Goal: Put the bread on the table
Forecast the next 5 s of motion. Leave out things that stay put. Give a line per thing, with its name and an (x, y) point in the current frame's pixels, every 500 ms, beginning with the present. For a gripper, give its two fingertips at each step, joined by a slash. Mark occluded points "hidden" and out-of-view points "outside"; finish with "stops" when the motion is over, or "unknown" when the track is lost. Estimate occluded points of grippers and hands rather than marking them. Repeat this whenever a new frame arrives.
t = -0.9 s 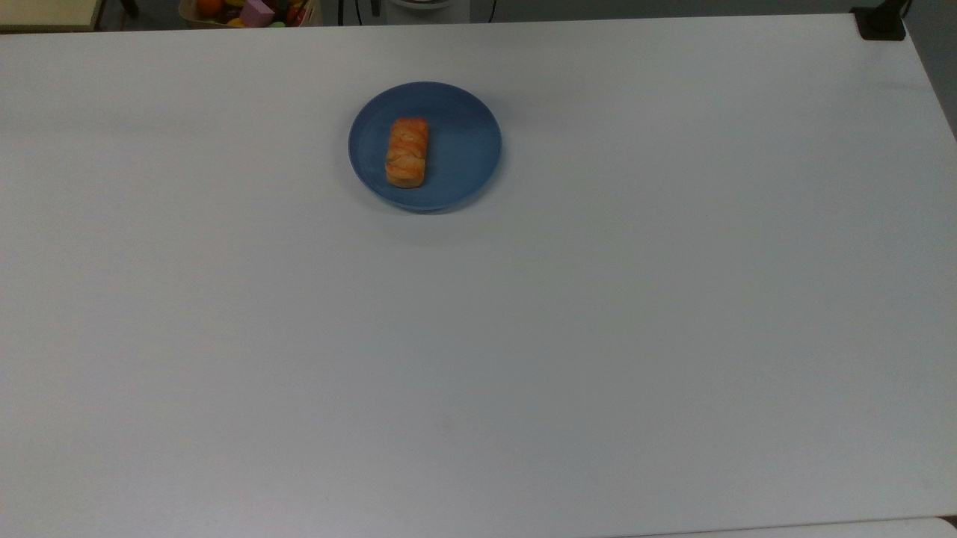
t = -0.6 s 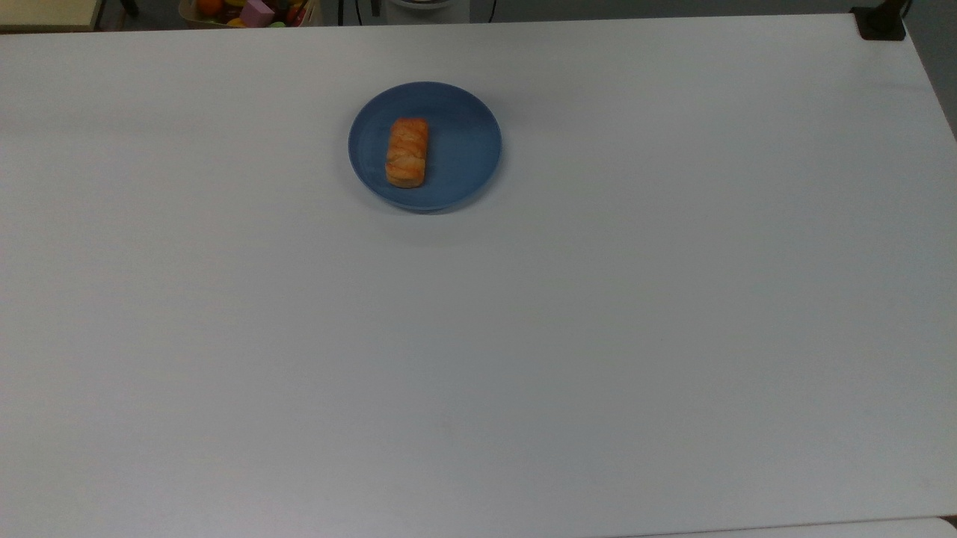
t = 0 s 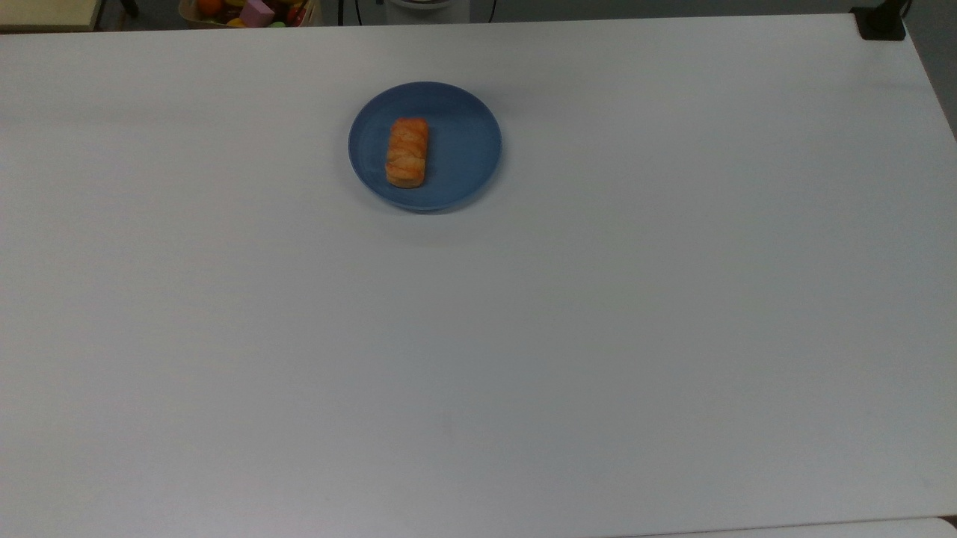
golden bread roll: (407, 152) (407, 152) (407, 152) (407, 152) (407, 152) (407, 154) (407, 154) (397, 126) (367, 57) (340, 55) (283, 135)
gripper: outside (326, 5)/(405, 8) (360, 76)/(431, 82) (371, 111)/(436, 121) (380, 138)/(439, 146) (390, 153)/(436, 160) (403, 158)/(423, 161) (393, 129)/(416, 132) (358, 55)/(385, 57) (330, 38)/(360, 38) (265, 127)/(297, 127)

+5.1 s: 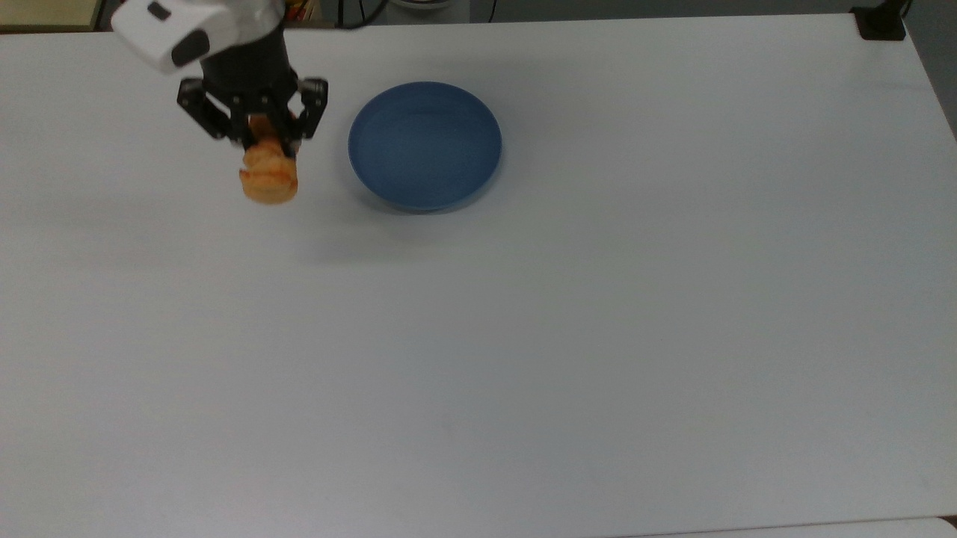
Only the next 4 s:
golden bread roll: (268, 158) (269, 275) (277, 344) (285, 367) (289, 374) stops
gripper: (258, 158)/(290, 158) (256, 291)/(287, 291) (268, 356)/(297, 356) (275, 370)/(306, 370) (256, 368)/(326, 368) (237, 360)/(314, 361) (260, 242)/(343, 243) (331, 93)/(415, 93) (316, 12)/(397, 14)

